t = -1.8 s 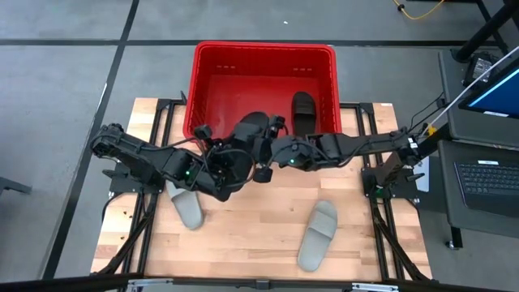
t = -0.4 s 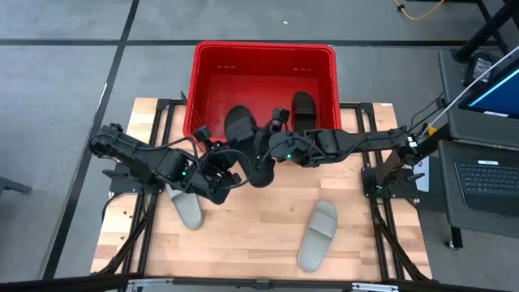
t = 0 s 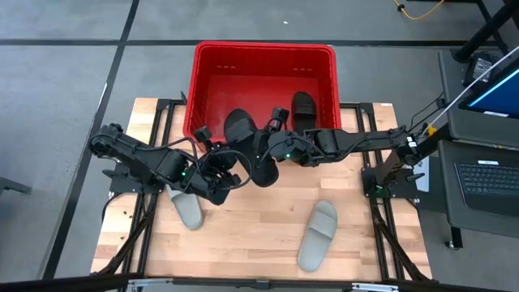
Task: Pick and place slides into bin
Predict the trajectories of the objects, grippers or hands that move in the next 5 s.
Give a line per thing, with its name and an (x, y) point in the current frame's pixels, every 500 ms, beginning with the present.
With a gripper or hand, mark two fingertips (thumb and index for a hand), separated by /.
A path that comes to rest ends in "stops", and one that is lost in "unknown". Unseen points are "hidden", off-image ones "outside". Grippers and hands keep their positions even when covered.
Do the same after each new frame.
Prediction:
black slide sandal: (251, 148) (260, 147) (262, 127) (271, 99) (277, 80) (270, 86) (272, 91) (270, 94) (275, 98) (279, 104) (281, 107)
left gripper: (238, 140)/(244, 156) (228, 136)/(232, 146) (205, 129)/(213, 135) (194, 116)/(200, 123) (184, 105)/(188, 114) (181, 101)/(185, 109) stops
right gripper: (248, 140)/(250, 145) (255, 138)/(257, 144) (261, 117)/(263, 122) (269, 90)/(270, 96) (274, 71)/(276, 77) (268, 79)/(269, 84) (271, 84)/(272, 90) (268, 88)/(270, 93) (274, 94)/(275, 99) (278, 100)/(280, 106) (280, 103)/(282, 109)

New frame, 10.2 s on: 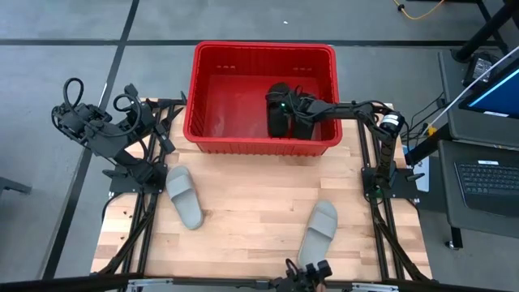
right gripper: (279, 103)/(283, 114) (285, 101)/(289, 113) (284, 104)/(288, 114) (283, 106)/(288, 116) (285, 106)/(294, 115) (284, 105)/(295, 113) (282, 107)/(293, 114) stops
human hand: (315, 290)/(320, 283) (316, 290)/(321, 287) (314, 289)/(317, 282) (312, 287)/(314, 278) (317, 281)/(318, 267) (316, 277)/(315, 263) (315, 276)/(313, 261) (314, 275)/(312, 259) (313, 274)/(310, 257) stops

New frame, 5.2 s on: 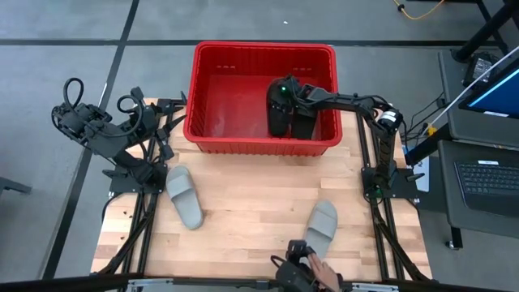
right gripper: (278, 109)/(289, 113) (278, 108)/(289, 110) (281, 109)/(289, 110) (284, 110)/(290, 112) (285, 113)/(291, 114) (285, 115)/(291, 116) (284, 117)/(291, 118) (282, 118)/(292, 119) (280, 119)/(293, 120) (280, 117)/(293, 118) (280, 109)/(293, 109)
human hand: (313, 270)/(310, 254) (314, 272)/(310, 257) (314, 275)/(312, 261) (315, 278)/(313, 264) (315, 280)/(312, 266) (313, 283)/(310, 269) (313, 286)/(310, 274) (307, 282)/(310, 271) (302, 278)/(311, 268) (301, 279)/(310, 271) (305, 286)/(313, 277)

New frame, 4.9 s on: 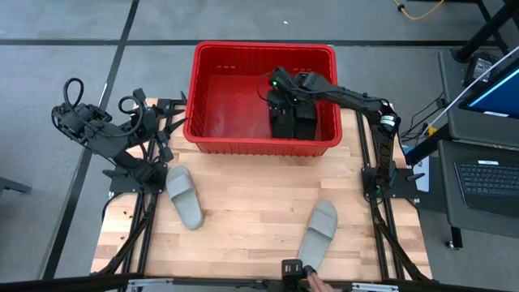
left gripper: (185, 109)/(187, 118) (185, 110)/(187, 119) (186, 117)/(188, 125) (187, 126)/(189, 135) (193, 139)/(194, 147) (206, 155)/(207, 164) (219, 172)/(220, 180) (215, 174)/(215, 182) (214, 177)/(214, 185) (214, 179)/(213, 188) (214, 181)/(212, 189)
right gripper: (280, 110)/(293, 111) (283, 103)/(295, 104) (285, 109)/(295, 113) (288, 124)/(293, 131) (295, 145)/(297, 155) (308, 178)/(308, 188) (321, 210)/(319, 221) (322, 227)/(319, 236) (325, 232)/(321, 241) stops

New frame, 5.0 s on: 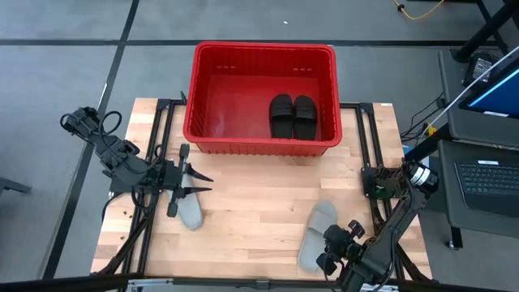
grey slide sandal: (318, 236) (318, 236) (318, 235) (319, 234) (312, 238) (306, 238) (297, 226) (284, 207) (267, 186) (255, 172) (248, 165)
left gripper: (214, 181)/(212, 189) (214, 181)/(212, 189) (214, 181)/(212, 189) (214, 181)/(212, 189) (214, 181)/(212, 189) (214, 181)/(212, 189) (215, 179)/(214, 187) (217, 173)/(217, 182) (221, 162)/(221, 173) (229, 155)/(229, 165) (238, 152)/(238, 162)
right gripper: (327, 234)/(323, 243) (324, 233)/(321, 242) (322, 232)/(319, 239) (321, 231)/(319, 236) (316, 232)/(315, 237) (313, 230)/(311, 234) (304, 218)/(302, 223) (290, 200)/(288, 205) (272, 177)/(271, 182) (260, 162)/(260, 167) (253, 153)/(253, 158)

